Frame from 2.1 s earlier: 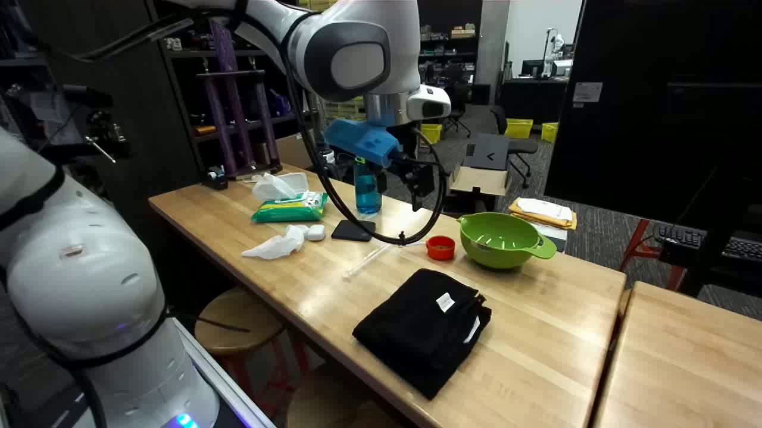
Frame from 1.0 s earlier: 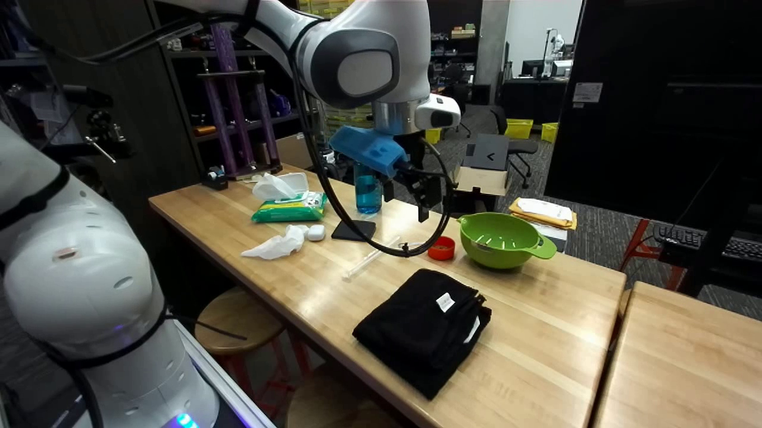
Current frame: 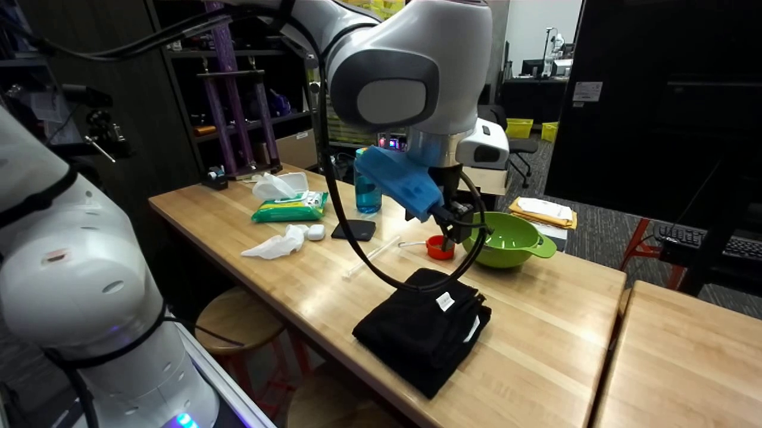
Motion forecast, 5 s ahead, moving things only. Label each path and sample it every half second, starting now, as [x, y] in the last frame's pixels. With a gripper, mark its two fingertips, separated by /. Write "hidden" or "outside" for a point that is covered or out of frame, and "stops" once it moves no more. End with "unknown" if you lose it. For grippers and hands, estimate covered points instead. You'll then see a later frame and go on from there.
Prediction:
gripper: [445, 249]/[412, 221] [451, 269]/[416, 238] [461, 293]/[425, 258] [471, 308]/[433, 271] [485, 296]/[446, 262] [489, 300]/[452, 268] [493, 311]/[456, 279] [489, 310]/[453, 279] [483, 301]/[450, 271] stops

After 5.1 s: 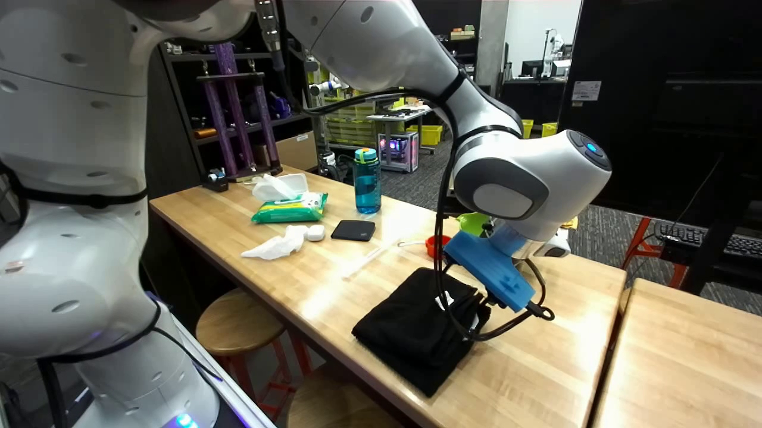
gripper: [479, 304]/[445, 273] [475, 304]/[442, 273] [466, 302]/[445, 282] [470, 306]/[442, 279] [474, 309]/[442, 279] [472, 311]/[444, 284] [461, 305]/[452, 297] [458, 300]/[456, 298] [454, 291]/[452, 289] [451, 286]/[449, 284] [446, 279]/[443, 278]

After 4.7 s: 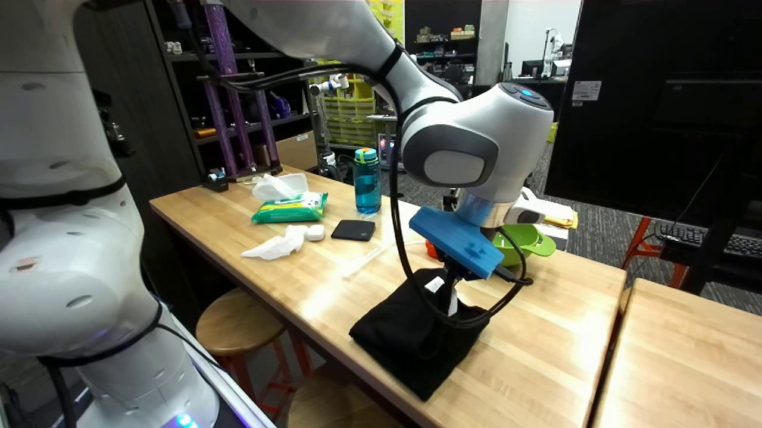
gripper: [451, 283]/[449, 282] [438, 272]/[436, 270] [429, 270]/[427, 269] [419, 272]/[417, 271] [414, 264]/[412, 263] [405, 258]/[403, 256] [395, 254]/[393, 253] [384, 251]/[382, 250] [383, 253]/[367, 245] [383, 250]/[352, 234] [372, 249]/[342, 231]

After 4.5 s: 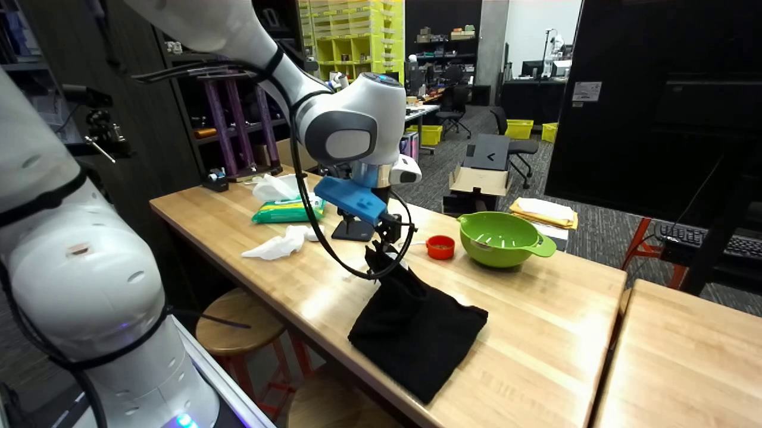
gripper: [382, 250]/[351, 233] [371, 249]/[341, 231] [358, 250]/[329, 230] [377, 234]/[346, 215] [409, 243]/[373, 222] [428, 257]/[387, 233] [419, 268]/[374, 245] [432, 275]/[383, 257] [427, 284]/[380, 270] [419, 291]/[376, 278] [423, 289]/[380, 277]

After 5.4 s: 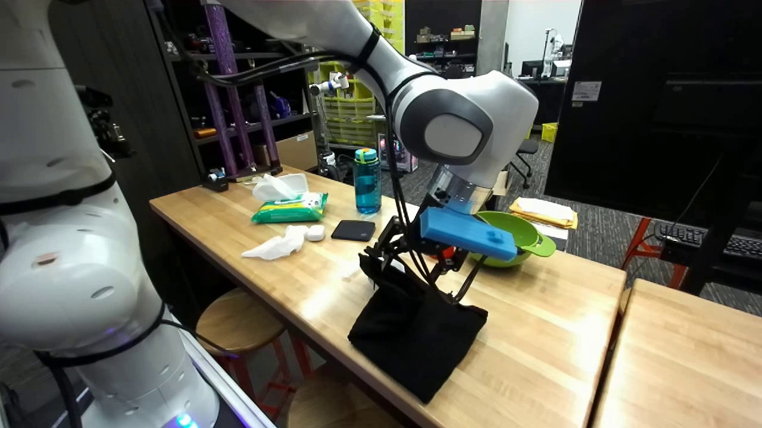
gripper: [428, 281]/[385, 270] [429, 290]/[386, 278] [425, 299]/[383, 286] [422, 302]/[381, 289] [407, 307]/[373, 295] [390, 306]/[380, 303] [373, 302]/[372, 302] [350, 296]/[349, 296] [345, 290]/[345, 289] [330, 283]/[329, 282] [323, 278]/[322, 278]

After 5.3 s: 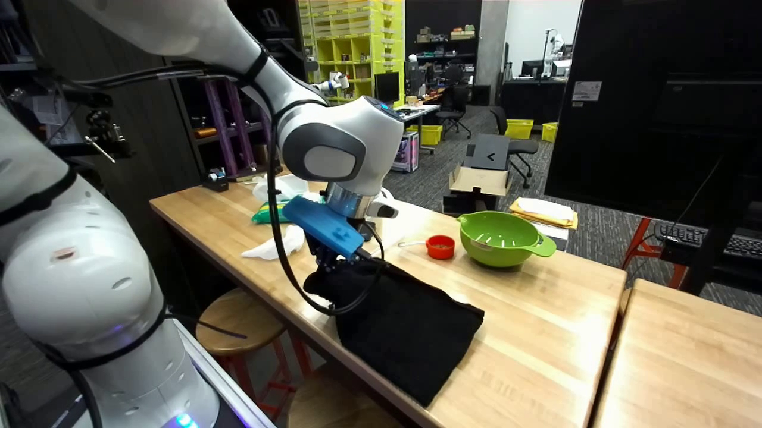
gripper: [321, 275]/[321, 275] [317, 272]/[316, 272] [314, 270]/[313, 268] [321, 274]/[306, 259] [340, 285]/[314, 260] [343, 290]/[316, 264] [343, 297]/[315, 272] [348, 310]/[317, 287] [359, 330]/[326, 308] [371, 338]/[335, 320] [378, 337]/[340, 324]

